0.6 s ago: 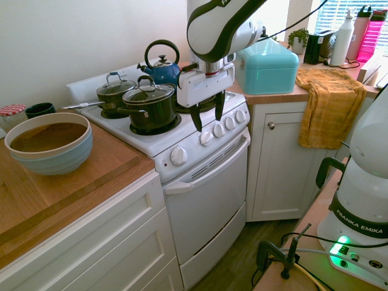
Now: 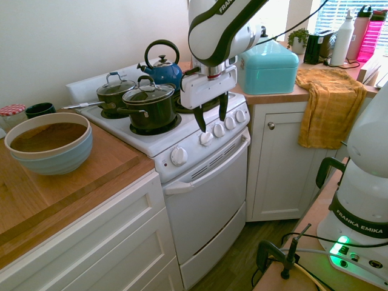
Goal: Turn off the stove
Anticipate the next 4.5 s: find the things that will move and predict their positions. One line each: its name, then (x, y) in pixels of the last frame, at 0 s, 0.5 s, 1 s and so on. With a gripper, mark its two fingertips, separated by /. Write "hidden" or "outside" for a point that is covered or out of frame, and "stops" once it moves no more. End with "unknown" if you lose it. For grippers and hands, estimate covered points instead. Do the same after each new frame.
robot gripper: (204, 132)/(222, 121) (206, 133)/(221, 123) (207, 134)/(220, 125) (210, 133)/(216, 129) (212, 130)/(213, 130) (210, 131)/(211, 130) (210, 134)/(211, 133) (211, 137)/(213, 136) (214, 141)/(215, 140) (215, 145)/(216, 144)

